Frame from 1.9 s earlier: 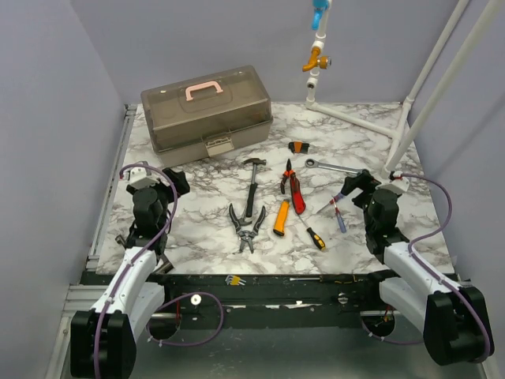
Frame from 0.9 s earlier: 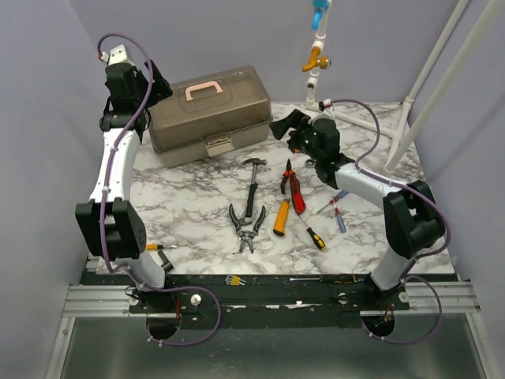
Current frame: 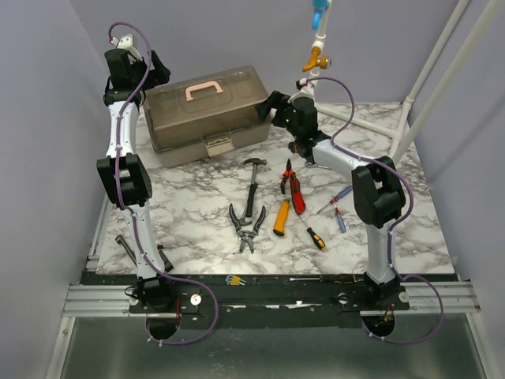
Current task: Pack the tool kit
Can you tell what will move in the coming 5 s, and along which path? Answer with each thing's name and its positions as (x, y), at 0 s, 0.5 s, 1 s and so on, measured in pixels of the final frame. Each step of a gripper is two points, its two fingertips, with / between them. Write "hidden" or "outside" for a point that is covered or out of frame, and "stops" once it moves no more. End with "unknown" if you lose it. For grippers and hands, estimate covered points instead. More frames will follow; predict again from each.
translucent brown toolbox with pink handle: (208, 117) (216, 121) (222, 126) (226, 131) (223, 133) (211, 153) (208, 167) stops
black and grey wire strippers: (247, 230) (247, 230) (247, 230) (247, 230) (247, 230) (246, 236) (251, 242) stops
robot's left gripper: (144, 77)/(166, 71) (157, 99)/(171, 91) (185, 144)/(199, 136) (173, 102)/(193, 94) (193, 114)/(211, 106) (188, 128)/(204, 120) (183, 138)/(204, 130) (202, 122)/(230, 127) (216, 144)/(243, 154) (188, 133)/(218, 142) (179, 132)/(207, 138)
robot's right gripper: (256, 107)/(276, 111) (256, 120)/(275, 124) (259, 133)/(276, 138) (254, 107)/(272, 117) (239, 113)/(258, 123) (225, 146)/(240, 154) (225, 154)/(249, 161) (266, 153)/(289, 160) (273, 170)/(294, 175) (269, 172)/(289, 177) (265, 167)/(285, 172)

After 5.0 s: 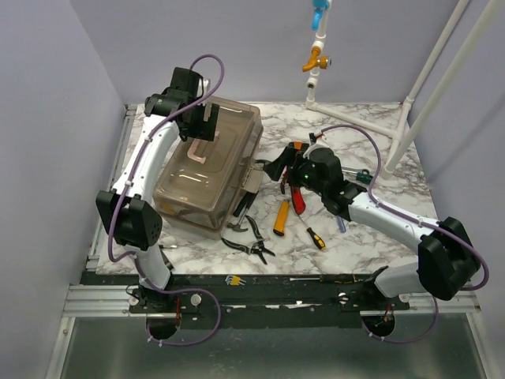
translucent brown toolbox with pink handle: (208, 167) (208, 167) (207, 166) (209, 163) (209, 163) (207, 161) (207, 159) (205, 157) (204, 156) stops
robot's left gripper: (179, 132)/(208, 138) (183, 141)/(203, 142) (186, 140)/(199, 138) (189, 133)/(198, 129) (184, 134)/(198, 127) (165, 109)/(196, 114) (187, 146)/(218, 162) (192, 145)/(220, 163) (193, 150)/(212, 162) (197, 149)/(206, 155) (191, 143)/(200, 149)
robot's right gripper: (265, 167)/(285, 172) (261, 165)/(281, 169) (249, 161)/(267, 168) (241, 161)/(251, 169) (237, 156)/(242, 161) (236, 153)/(239, 156) (230, 145)/(233, 148) (225, 139)/(228, 142) (222, 136)/(225, 140) (232, 135)/(237, 140) (257, 136)/(268, 144)

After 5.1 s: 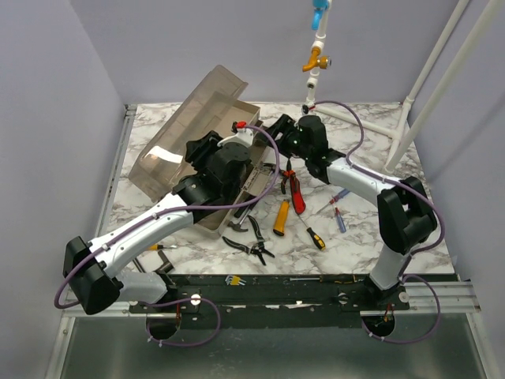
translucent brown toolbox with pink handle: (202, 154) (201, 153) (198, 151) (191, 150) (192, 154) (196, 150) stops
red and black pliers: (289, 176) (289, 176) (289, 176) (289, 176) (289, 176) (290, 175) (290, 175) (290, 175) (290, 175) (291, 174) (297, 166)
black-handled claw hammer: (254, 189) (254, 189) (254, 189) (255, 189) (259, 190) (266, 190) stops
small claw hammer: (245, 213) (245, 213) (246, 213) (248, 213) (254, 214) (261, 213) stops
black and grey wire strippers: (251, 242) (251, 242) (251, 242) (252, 243) (259, 246) (263, 247) stops
robot's left gripper: (189, 143)/(199, 148) (178, 141)/(188, 144) (166, 135)/(175, 138) (150, 131)/(151, 131) (147, 136)/(147, 136) (164, 135)/(168, 135) (178, 155)/(207, 157) (174, 184)/(203, 183) (172, 187)/(202, 192) (179, 190)/(208, 197) (183, 190)/(211, 199)
robot's right gripper: (258, 135)/(270, 143) (264, 142)/(277, 150) (267, 149)/(268, 149) (269, 147)/(269, 147) (273, 143)/(273, 144) (275, 133)/(276, 133) (284, 120)/(296, 124) (303, 150)/(320, 154) (294, 171)/(308, 173) (293, 180)/(301, 181) (308, 169)/(310, 169)

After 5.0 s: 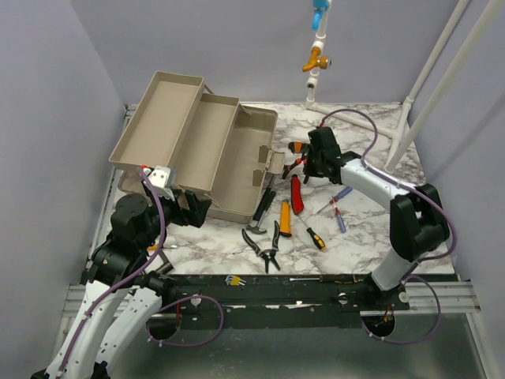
red and black pliers: (297, 166) (285, 144) (238, 160) (231, 176) (234, 182) stops
red utility knife: (297, 194) (297, 194) (297, 194) (297, 194) (297, 194) (297, 194) (299, 194) (301, 189) (283, 169) (232, 144) (202, 148)
robot's left gripper: (183, 190)/(211, 199) (183, 190)/(211, 200) (183, 191)/(211, 202) (183, 191)/(211, 202) (188, 192)/(215, 203) (193, 194)/(218, 206) (193, 194)/(218, 206) (193, 194)/(218, 206) (192, 194)/(217, 207) (162, 190)/(193, 194) (158, 191)/(189, 194)
robot's right gripper: (308, 170)/(310, 170) (290, 147)/(292, 147) (247, 167)/(249, 167) (237, 179)/(244, 179) (248, 163)/(259, 162) (280, 178)/(303, 177) (290, 194)/(307, 195) (296, 195)/(305, 196) (288, 162)/(297, 163) (223, 149)/(230, 150) (196, 149)/(204, 151)

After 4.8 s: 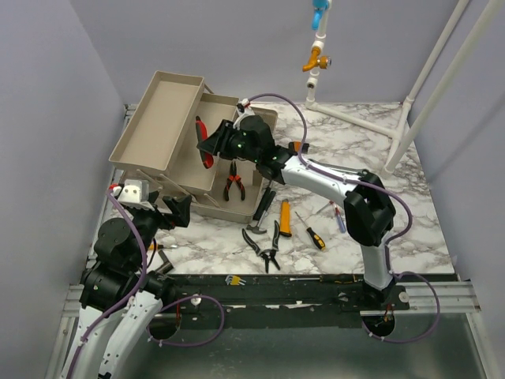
red utility knife: (204, 142) (200, 156) (212, 159) (212, 159) (212, 159) (212, 159) (212, 159) (212, 159) (212, 159) hidden (212, 159)
orange utility knife: (285, 218) (285, 218) (285, 218) (285, 218) (285, 218) (285, 218) (284, 214) (282, 209) (262, 188) (223, 159) (204, 151)
robot's left gripper: (158, 191)/(189, 194) (159, 191)/(190, 194) (185, 191)/(212, 201) (233, 203)/(258, 216) (269, 201)/(296, 211) (278, 210)/(303, 216) (275, 218)/(292, 221) (279, 215)/(285, 217) (273, 183)/(280, 185) (216, 152)/(223, 154) (199, 146)/(206, 149)
robot's right gripper: (201, 145)/(208, 147) (186, 146)/(202, 150) (230, 147)/(250, 148) (292, 182)/(311, 185) (333, 189)/(348, 196) (344, 190)/(358, 198) (345, 192)/(359, 200) (343, 193)/(357, 201) (319, 204)/(334, 207) (297, 231)/(316, 231) (302, 233)/(317, 233)

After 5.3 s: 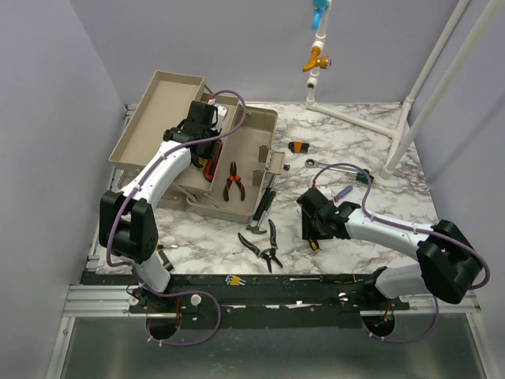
translucent brown toolbox with pink handle: (197, 149) (197, 149) (197, 149) (197, 149) (197, 149) (197, 149) (197, 149) (197, 149) (199, 145) (201, 140) (201, 140)
red and black pliers: (234, 182) (234, 182) (234, 182) (234, 182) (234, 182) (234, 182) (234, 182) (234, 182) (237, 178) (241, 171) (241, 171)
red utility knife: (212, 159) (212, 159) (212, 159) (212, 159) (212, 159) (212, 159) (212, 159) (212, 159) (216, 156) (221, 151) (221, 151)
black and yellow screwdriver: (309, 231) (304, 225) (286, 199) (255, 169) (235, 167) (224, 174) hidden hidden hidden hidden hidden
robot's left gripper: (200, 148)/(206, 151) (199, 144)/(210, 148) (205, 136)/(226, 142) (202, 170)/(230, 176) (205, 201)/(229, 206) (202, 205)/(225, 211) (210, 212)/(232, 216) (224, 222)/(244, 226) (238, 215)/(257, 220) (254, 199)/(272, 207) (235, 203)/(252, 219)
robot's right gripper: (305, 235)/(316, 234) (309, 234)/(309, 234) (290, 200)/(291, 200) (252, 170)/(253, 170) (235, 168)/(236, 168) (226, 179)/(231, 180) (226, 170)/(239, 173) (272, 172)/(289, 174) (320, 199)/(343, 206) (329, 212)/(349, 220) (335, 215)/(339, 217)

